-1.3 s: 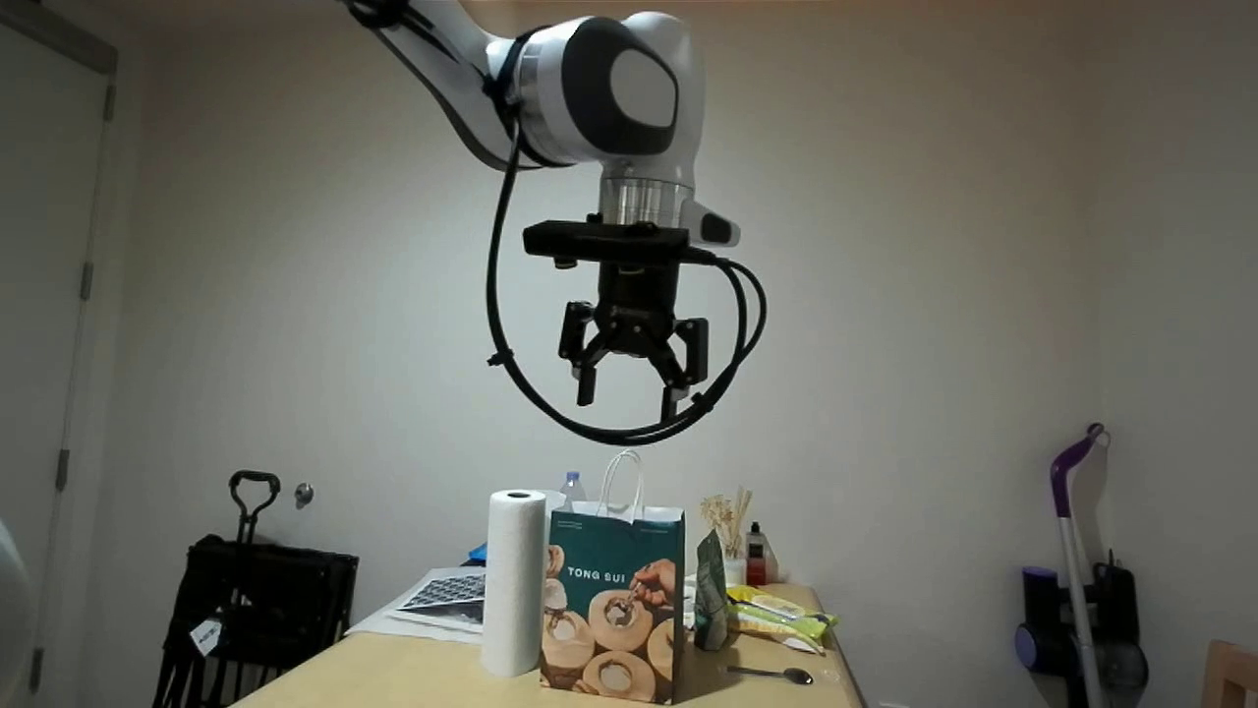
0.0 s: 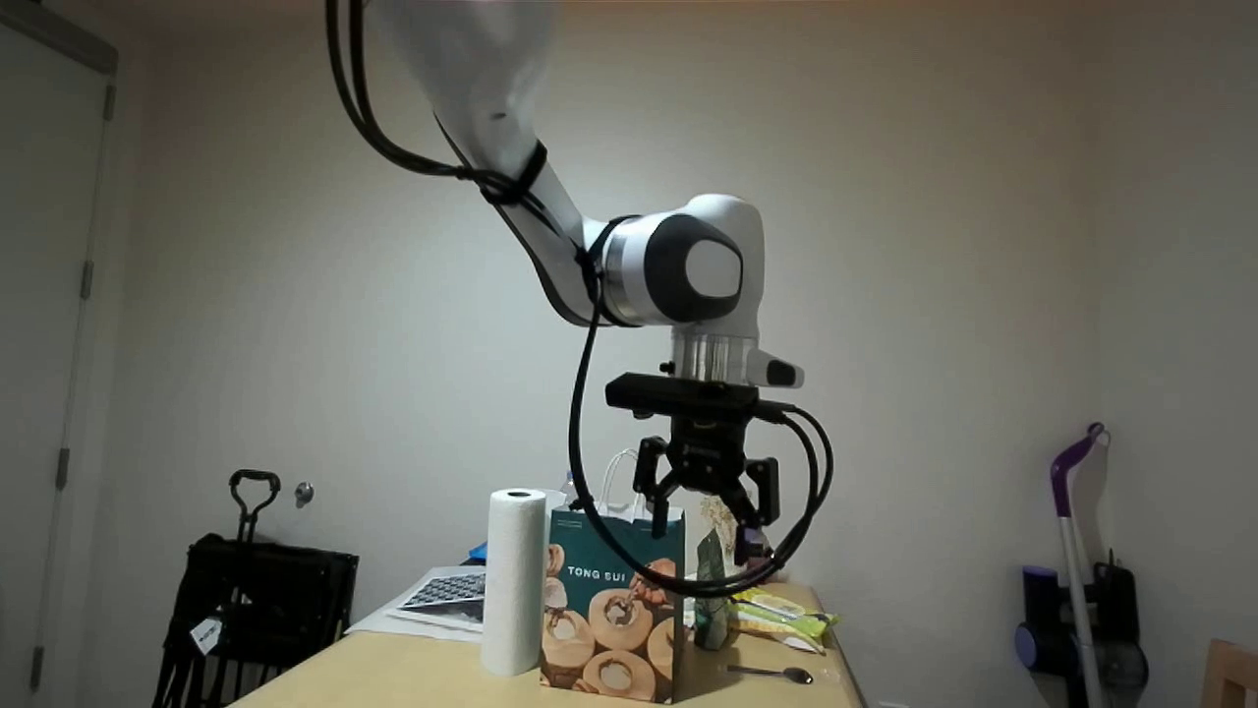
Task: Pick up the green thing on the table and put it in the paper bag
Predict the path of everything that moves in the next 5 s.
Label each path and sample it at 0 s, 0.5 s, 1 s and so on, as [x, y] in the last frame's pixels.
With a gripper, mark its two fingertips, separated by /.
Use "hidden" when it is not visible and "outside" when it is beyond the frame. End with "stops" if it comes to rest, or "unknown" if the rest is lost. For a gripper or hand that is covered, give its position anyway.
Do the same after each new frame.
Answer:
gripper: [738, 562]/[662, 539] [745, 567]/[669, 545] [818, 704]/[728, 691] outside outside outside outside [797, 703]/outside [778, 702]/outside outside outside

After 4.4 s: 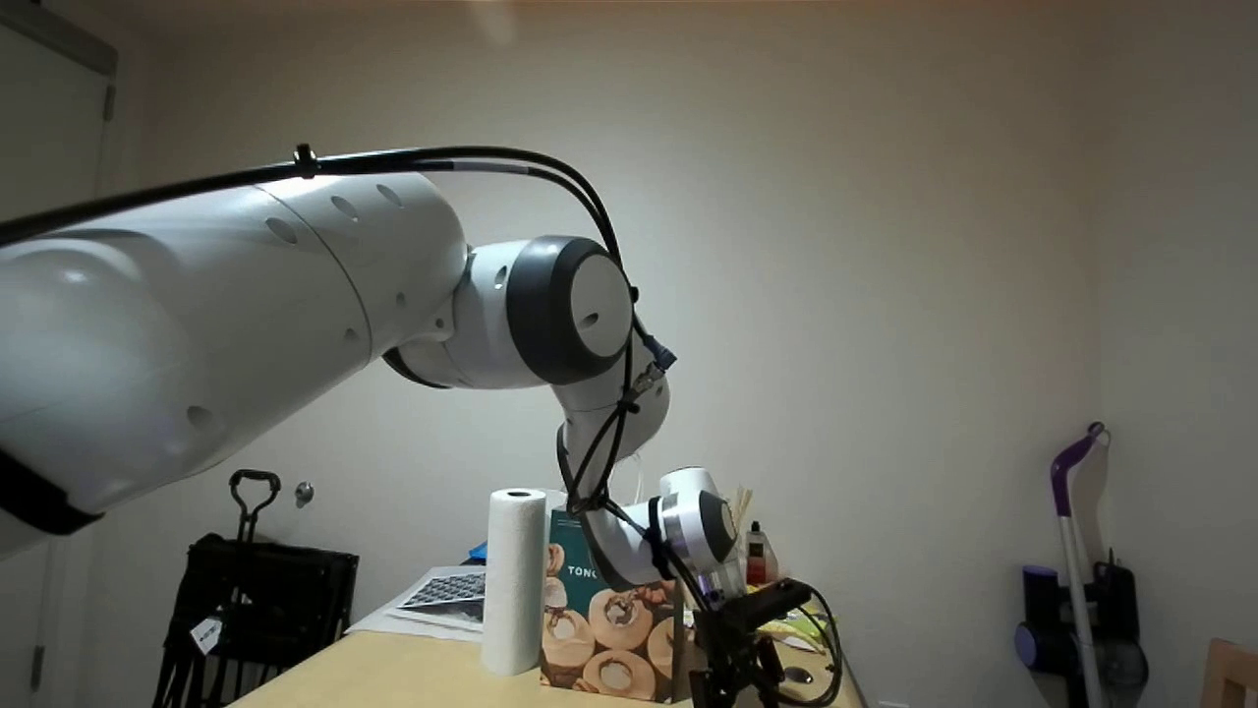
gripper: outside outside outside [776, 690]/[773, 693] [714, 556]/[712, 559] [688, 503]/[686, 506] [661, 502]/[659, 506] [655, 500]/[653, 503] [666, 513]/[664, 517] [673, 513]/[667, 527] [680, 486]/[668, 522]

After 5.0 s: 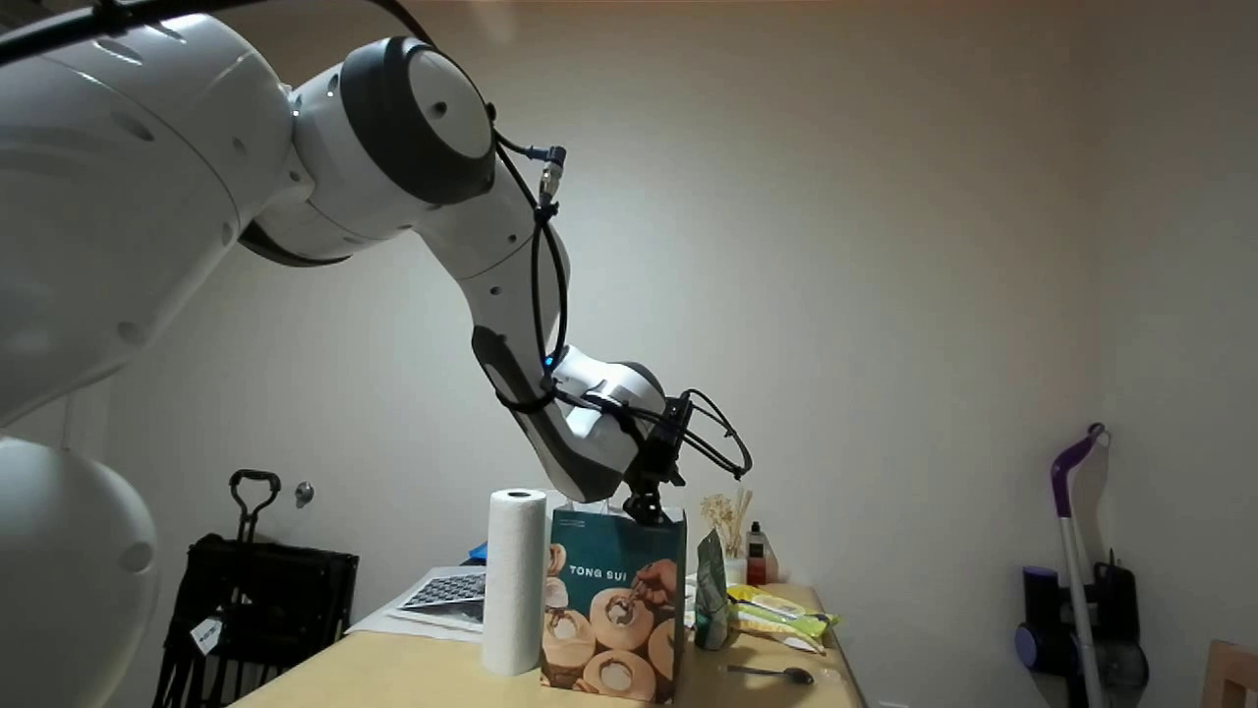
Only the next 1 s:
gripper: [680, 486]/[668, 522] [677, 439]/[660, 483] [670, 388]/[653, 433]

